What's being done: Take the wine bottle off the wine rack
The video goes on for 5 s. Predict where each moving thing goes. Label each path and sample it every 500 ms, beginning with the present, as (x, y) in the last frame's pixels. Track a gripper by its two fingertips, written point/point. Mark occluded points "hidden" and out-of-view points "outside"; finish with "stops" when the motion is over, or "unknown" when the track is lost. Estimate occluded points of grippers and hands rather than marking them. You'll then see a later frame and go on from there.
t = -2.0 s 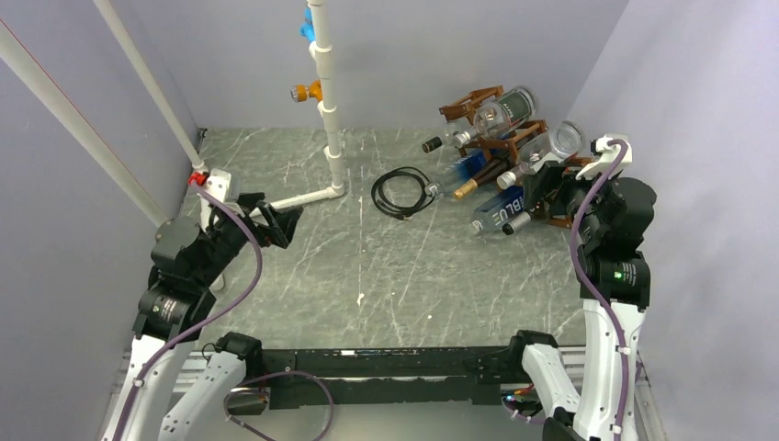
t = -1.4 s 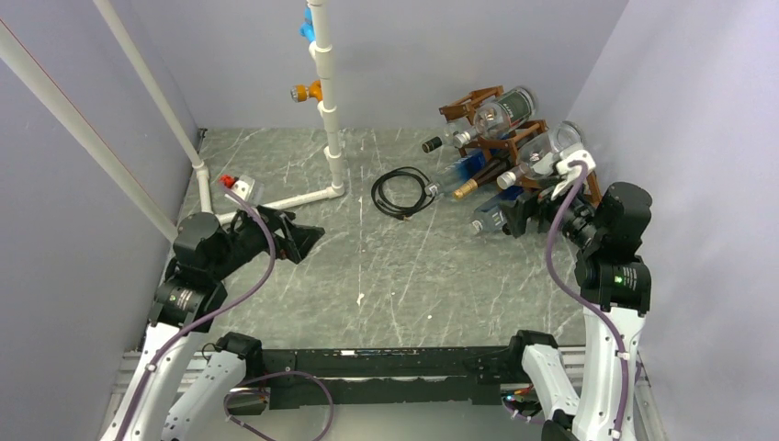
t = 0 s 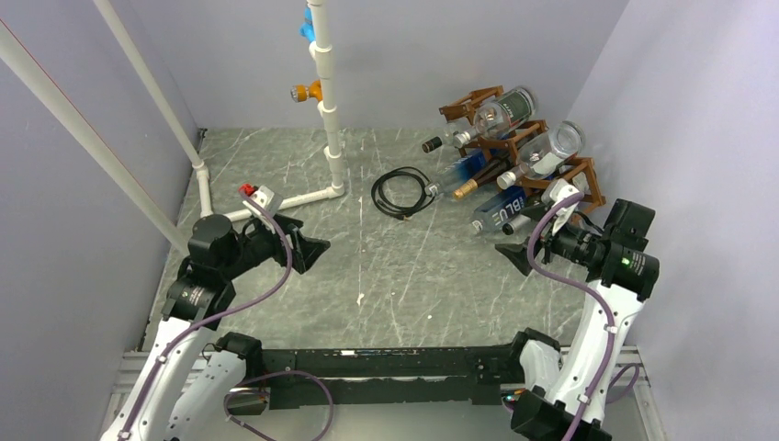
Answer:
robot's left gripper: (303, 222)/(329, 241) (302, 221)/(328, 238) (305, 225)/(330, 240) (307, 219)/(332, 233) (306, 214)/(332, 228) (302, 212)/(328, 227) (299, 211)/(326, 226) stops
robot's right gripper: (496, 243)/(520, 211) (502, 236)/(526, 204) (496, 223)/(517, 189) (478, 183)/(494, 149) (474, 168)/(480, 129) (472, 157)/(468, 119) (472, 155)/(466, 121) (472, 150)/(467, 120) (471, 148)/(466, 123) (470, 146)/(465, 123) (469, 140)/(465, 127)

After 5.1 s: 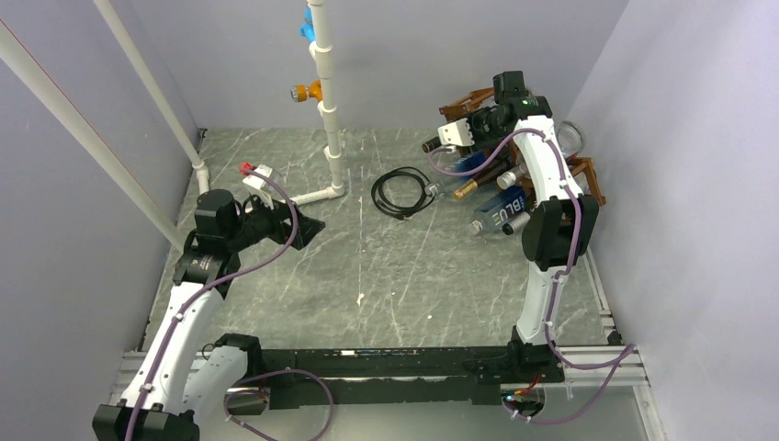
clear glass bottle with dark label: hidden hidden hidden (493, 119) (491, 119) (490, 119) (497, 114) (497, 109) (501, 104) (500, 99) (490, 96)
robot's right gripper: (468, 140)/(464, 127) (466, 139)/(463, 127) (465, 131)/(462, 118) (461, 132)/(460, 119) (459, 126)/(459, 113) (460, 115)/(463, 102) (469, 99)/(475, 88) (486, 88)/(494, 78) (496, 77)/(505, 69) (497, 67)/(506, 59) (492, 61)/(500, 54)

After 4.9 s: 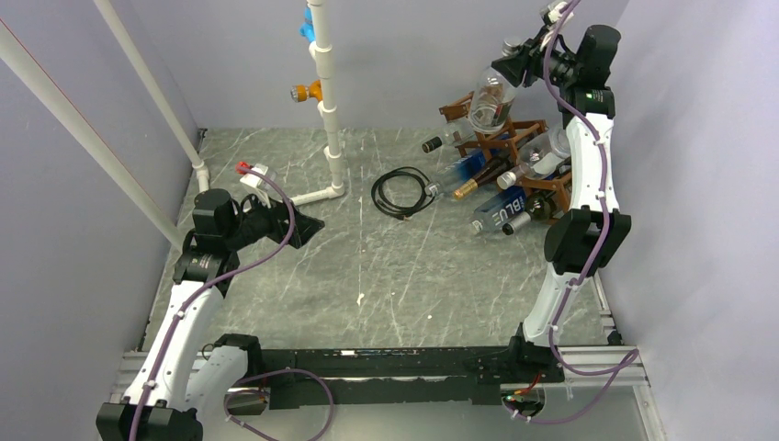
clear glass bottle with dark label: (493, 95) (479, 101) (465, 130) (451, 189) (439, 246) (438, 263) (433, 265) stops
robot's left gripper: (298, 210)/(323, 222) (299, 210)/(323, 222) (301, 211)/(324, 224) (308, 214)/(329, 229) (323, 219)/(344, 239) (325, 220)/(346, 241) (334, 223)/(353, 244) (338, 226)/(358, 247) (346, 228)/(365, 251) (371, 241)/(388, 269) (401, 240)/(414, 276)
robot's right gripper: (494, 61)/(502, 54) (481, 64)/(487, 57) (472, 85)/(475, 75) (446, 146)/(447, 134) (427, 230)/(424, 217) (428, 251)/(424, 238) (421, 255)/(417, 242) (414, 263)/(410, 250) (420, 275)/(410, 244) (440, 269)/(433, 229) (452, 265)/(450, 225)

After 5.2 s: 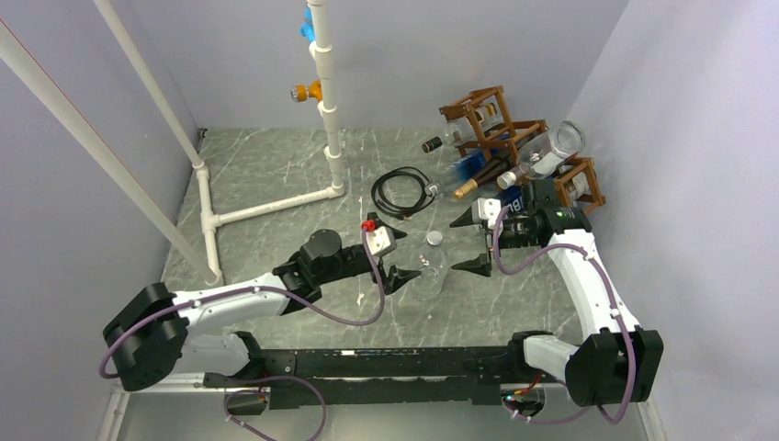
clear glass bottle with dark label: (430, 268) (430, 268) (430, 268) (429, 268) (405, 260) (355, 238) hidden hidden hidden hidden (291, 152)
robot's left gripper: (407, 235)/(421, 271) (426, 230)/(440, 264) (433, 232)/(445, 255) (440, 239)/(446, 251) (420, 236)/(427, 247) (354, 204)/(365, 211) (301, 187)/(314, 189) (268, 162)/(281, 162) (252, 133)/(265, 131) (262, 116)/(274, 116) (274, 117)/(286, 117)

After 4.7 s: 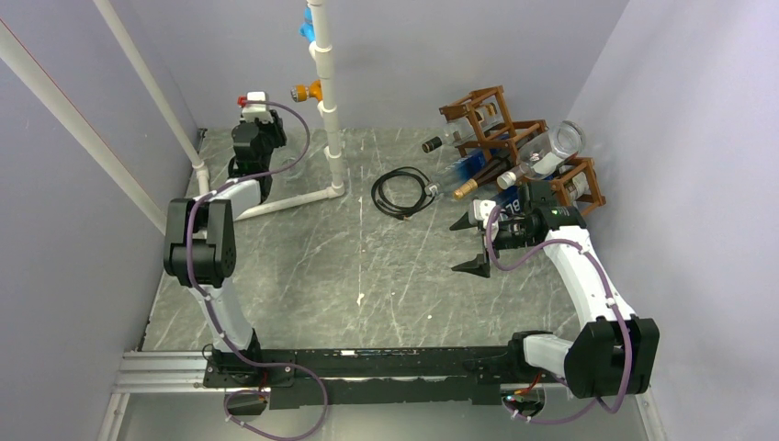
robot's left gripper: (269, 117)/(281, 117) (280, 118)/(291, 118) (283, 118)/(297, 119) (267, 102)/(298, 106) (257, 103)/(293, 108) (264, 125)/(297, 126) (276, 155)/(305, 157) (281, 194)/(310, 200) (289, 209)/(316, 216) stops
robot's right gripper: (452, 268)/(450, 230) (452, 268)/(450, 230) (452, 268)/(450, 230) (452, 268)/(450, 230) (452, 268)/(450, 230) (454, 266)/(453, 228) (456, 265)/(456, 226) (463, 255)/(463, 215) (484, 226)/(493, 185) (496, 214)/(507, 172) (504, 202)/(515, 159)

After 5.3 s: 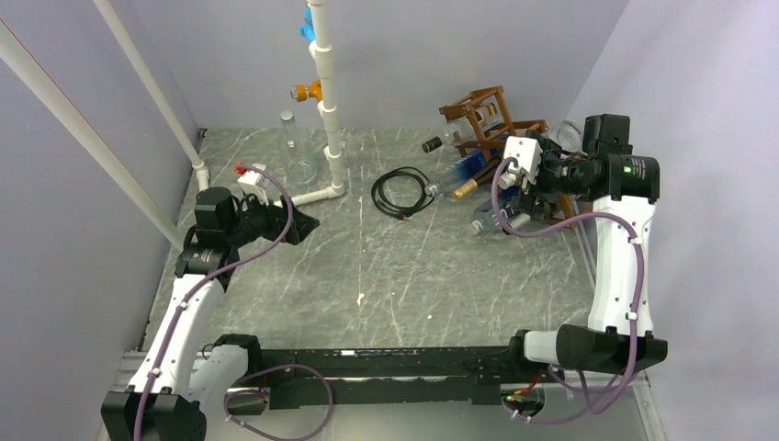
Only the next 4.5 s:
robot's right gripper: (508, 203)/(518, 160) (523, 196)/(532, 154) (524, 188)/(517, 149) (518, 191)/(507, 159) (516, 189)/(505, 163) (516, 188)/(506, 167) (514, 182)/(508, 168) (513, 177)/(508, 166) stops

